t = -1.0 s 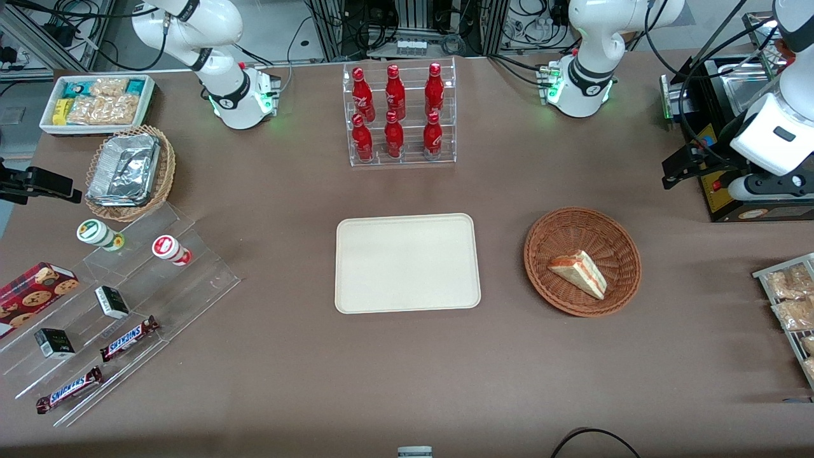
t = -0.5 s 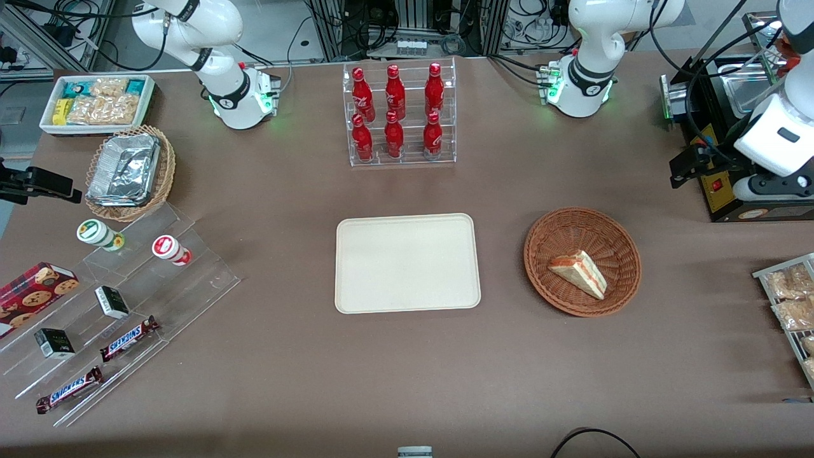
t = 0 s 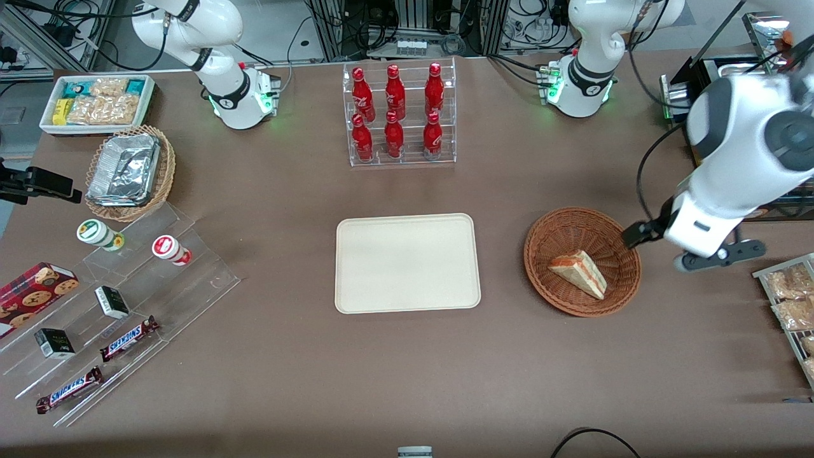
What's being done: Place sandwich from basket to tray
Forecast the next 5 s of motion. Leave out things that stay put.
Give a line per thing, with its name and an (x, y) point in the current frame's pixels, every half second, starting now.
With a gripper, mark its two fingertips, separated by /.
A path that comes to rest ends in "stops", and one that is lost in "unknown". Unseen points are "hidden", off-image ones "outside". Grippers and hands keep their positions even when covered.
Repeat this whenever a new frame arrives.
triangular sandwich: (580, 274) (580, 274) (580, 274) (580, 273) (583, 272) (552, 271) (489, 270) (425, 269) (402, 265) stops
gripper: (629, 245)/(673, 235) (593, 269)/(620, 245) (572, 272)/(590, 246) (567, 275)/(584, 251) (570, 274)/(579, 260) (564, 252)/(569, 246) (465, 235)/(471, 233) (410, 244)/(416, 244) (400, 250)/(406, 250) (395, 248)/(410, 249) (395, 230)/(434, 230)

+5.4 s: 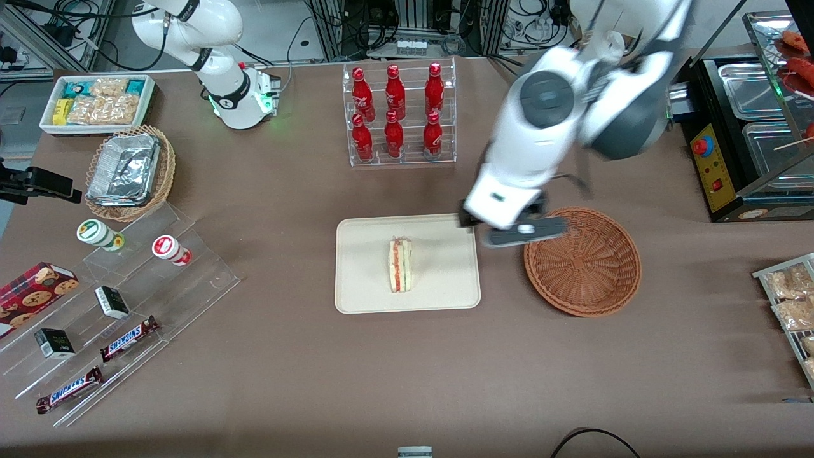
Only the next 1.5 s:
gripper: (473, 229)/(517, 221) (571, 215)/(620, 209) (646, 195)/(698, 193) (676, 178)/(730, 178)

